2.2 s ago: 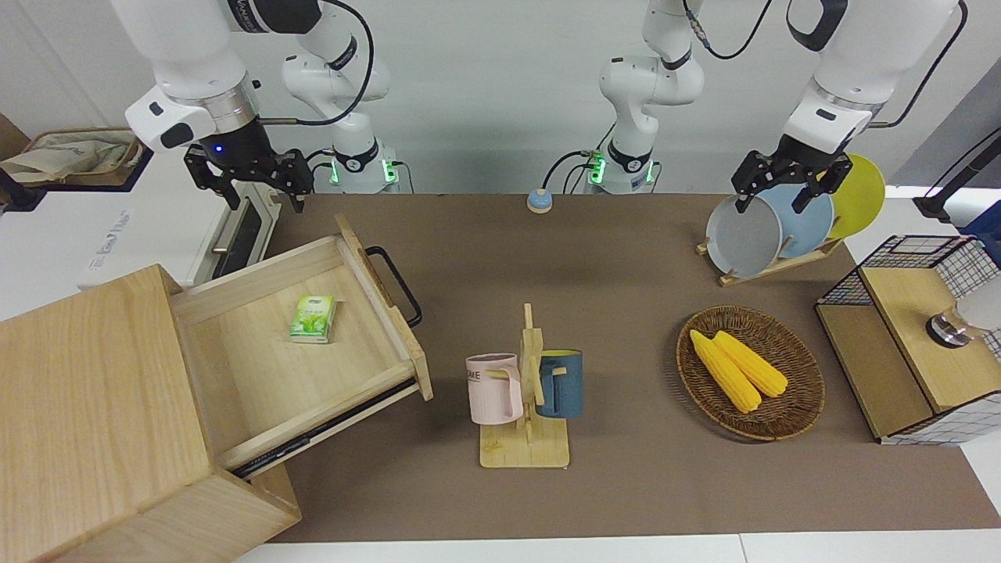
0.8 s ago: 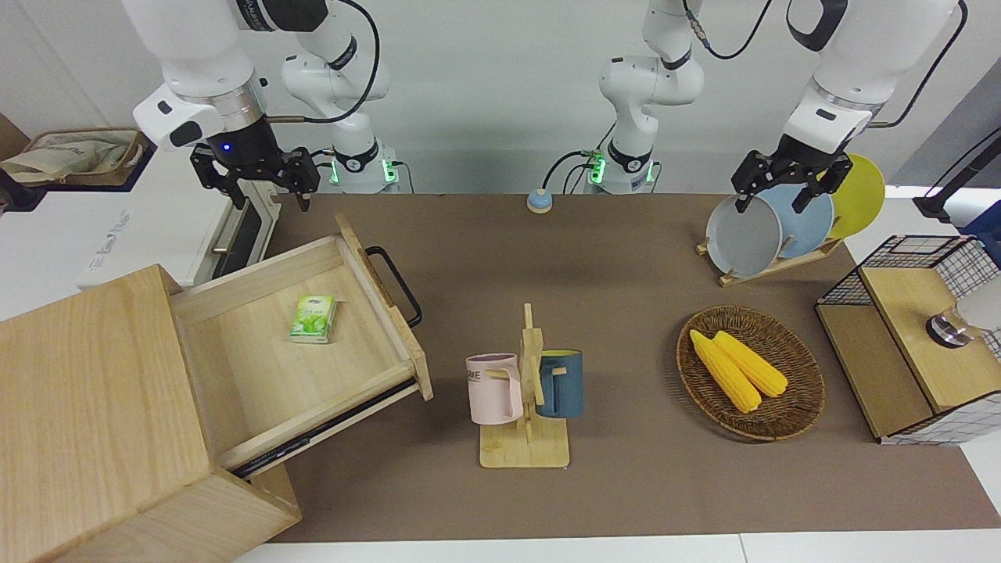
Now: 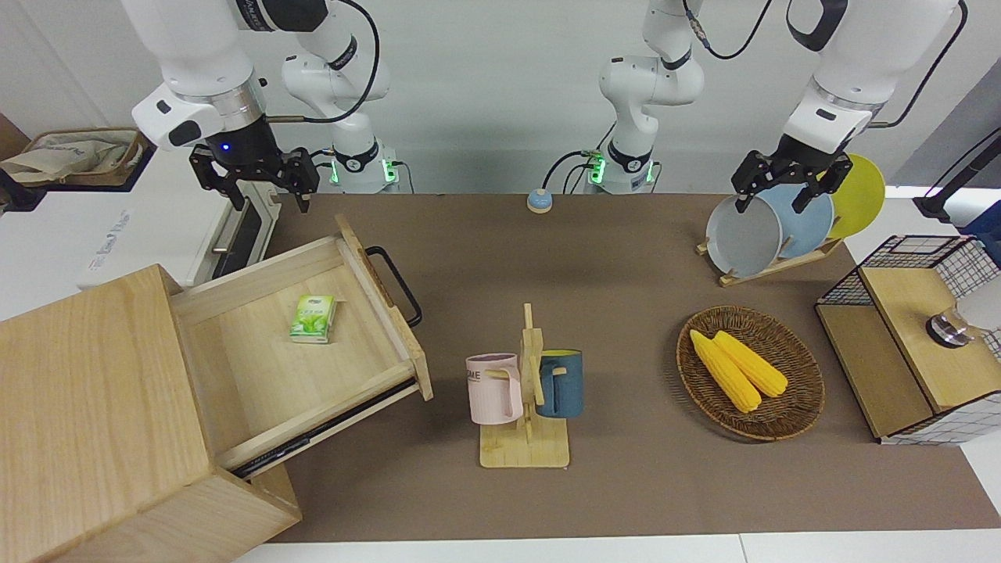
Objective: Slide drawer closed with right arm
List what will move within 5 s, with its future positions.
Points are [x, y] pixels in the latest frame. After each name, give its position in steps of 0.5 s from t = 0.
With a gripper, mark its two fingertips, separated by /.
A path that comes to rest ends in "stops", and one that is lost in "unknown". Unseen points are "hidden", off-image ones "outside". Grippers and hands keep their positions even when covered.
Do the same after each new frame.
robot's right gripper: [242, 210]/[303, 212] [238, 226]/[300, 227] [238, 227]/[299, 229] [232, 226]/[294, 228] [231, 226]/[292, 228] [233, 226]/[295, 228] [245, 226]/[306, 226] [276, 227]/[294, 226] [310, 221]/[311, 221] [372, 212]/[372, 213] [411, 226]/[412, 226]

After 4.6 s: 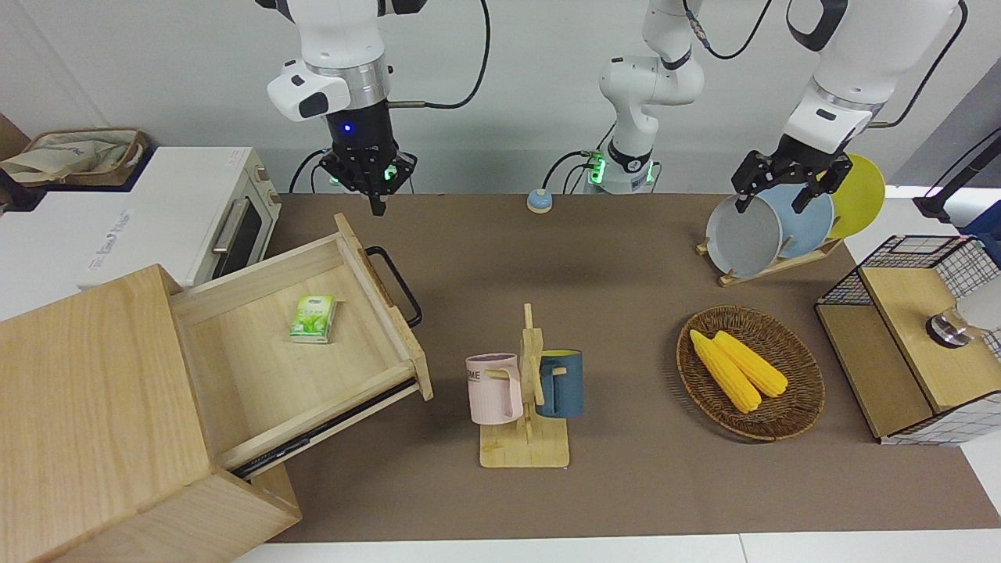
wooden drawer with black handle: [294, 342] [294, 342] [294, 342] [294, 342] [294, 342] [277, 350] [255, 361] [229, 372] [199, 387] [165, 403] [136, 417]
small green packet: [313, 319] [313, 319] [313, 319] [313, 319] [313, 319] [295, 326] [270, 336] [243, 348] [211, 363] [189, 374] hidden
robot's right gripper: [380, 212]/[381, 212] [422, 233]/[423, 233] [449, 258]/[450, 259] [450, 279]/[451, 280] [440, 301]/[441, 301] [424, 317]/[424, 318] [401, 338]/[401, 338] [371, 346]/[371, 346] [334, 353]/[334, 354] [307, 360]/[307, 360] [274, 363]/[274, 363]

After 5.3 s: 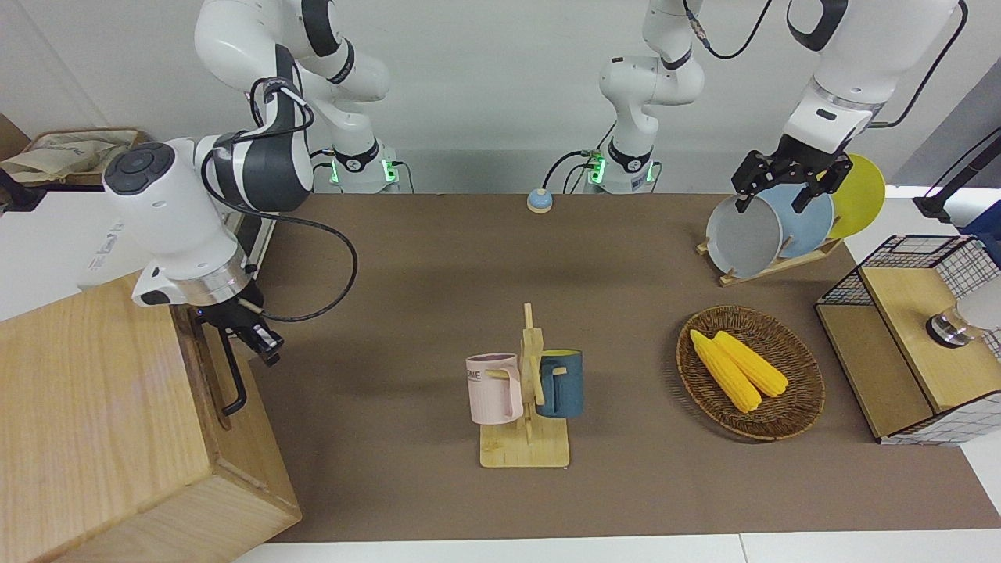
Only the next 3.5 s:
robot's right gripper: [272, 362]/[273, 363] [271, 360]/[271, 360] [271, 359]/[271, 359] [286, 357]/[287, 357] [341, 319]/[341, 320] [358, 267]/[358, 268] [298, 245]/[299, 245] [294, 242]/[300, 242]

